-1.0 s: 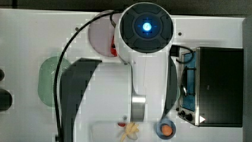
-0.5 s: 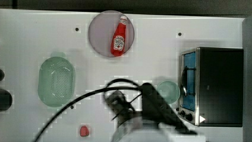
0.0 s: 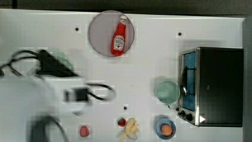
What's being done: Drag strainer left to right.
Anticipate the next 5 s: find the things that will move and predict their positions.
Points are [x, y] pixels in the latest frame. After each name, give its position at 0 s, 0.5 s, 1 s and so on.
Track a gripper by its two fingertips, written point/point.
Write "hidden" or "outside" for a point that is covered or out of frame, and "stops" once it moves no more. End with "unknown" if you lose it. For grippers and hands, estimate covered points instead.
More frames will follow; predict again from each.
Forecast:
green oval strainer: [57, 81] [57, 81] [57, 81] [57, 81] [62, 82] [69, 83] [80, 84] [98, 84] [115, 85] [127, 85] [139, 85]
gripper: [83, 98]/[59, 79] [42, 103]/[30, 85] [42, 97]/[37, 78] [58, 89]/[58, 73] [71, 92]/[71, 76] [79, 94]/[79, 78] [90, 90]/[91, 74] [110, 94]/[111, 79] [124, 92]/[124, 77] [140, 92]/[140, 77] [148, 93]/[147, 78]

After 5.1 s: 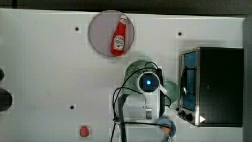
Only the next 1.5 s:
gripper: [148, 93]/[146, 78] [140, 91]/[134, 73] [136, 93]/[125, 71] [144, 113]/[127, 86]

